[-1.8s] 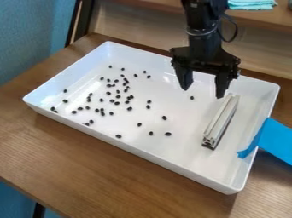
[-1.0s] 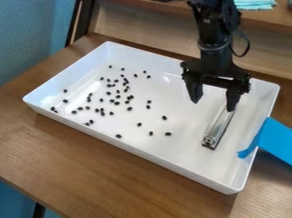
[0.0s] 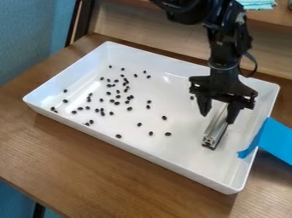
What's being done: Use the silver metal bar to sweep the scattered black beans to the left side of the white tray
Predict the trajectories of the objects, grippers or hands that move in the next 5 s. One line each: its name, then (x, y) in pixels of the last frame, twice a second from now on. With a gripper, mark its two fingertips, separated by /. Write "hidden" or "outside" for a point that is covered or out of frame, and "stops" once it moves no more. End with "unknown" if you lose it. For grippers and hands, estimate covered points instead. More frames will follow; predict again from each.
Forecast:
silver metal bar: (221, 121) (220, 120) (198, 106) (152, 98) (114, 90) (89, 82) (64, 74) (106, 67) (145, 74) (175, 101) (187, 124)
black beans: (114, 100) (116, 99) (117, 98) (114, 97) (108, 96) (99, 95) (89, 94) stops
black robot gripper: (204, 116)/(229, 124) (209, 119)/(227, 125) (190, 105)/(204, 111) (143, 96)/(157, 101) (105, 88)/(119, 92) (80, 80)/(94, 84) (55, 73)/(69, 76) (95, 67)/(111, 69) (134, 74)/(150, 75) (165, 100)/(181, 102) (176, 124)/(192, 128)

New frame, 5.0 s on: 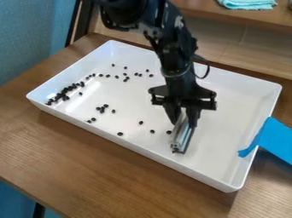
silver metal bar: (187, 124) (183, 127) (156, 120) (125, 111) (94, 102) (75, 96) (74, 88) (105, 78) (143, 75) (165, 86) (163, 85)
black beans: (89, 94) (89, 94) (89, 93) (86, 93) (80, 91) (75, 92) (71, 93) (70, 94) (70, 94) (70, 94) (72, 92)
black robot gripper: (176, 124)/(192, 128) (172, 127)/(189, 131) (146, 119)/(162, 123) (114, 109)/(130, 115) (86, 100)/(100, 106) (66, 93)/(80, 99) (63, 86)/(78, 91) (94, 75)/(110, 80) (134, 73)/(150, 75) (156, 87)/(171, 89) (154, 86)/(169, 88)

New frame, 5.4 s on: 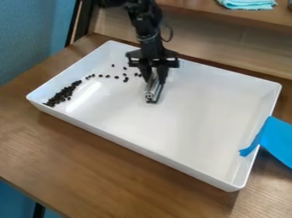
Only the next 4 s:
silver metal bar: (156, 82) (139, 79) (121, 78) (102, 77) (102, 77) (122, 79) (141, 80) (172, 99) (198, 111)
black robot gripper: (148, 82)/(162, 84) (130, 79)/(145, 81) (112, 77)/(126, 79) (93, 77)/(107, 79) (93, 76)/(107, 79) (113, 77)/(128, 81) (133, 78)/(149, 83) (163, 98)/(180, 102) (187, 111)/(207, 115)

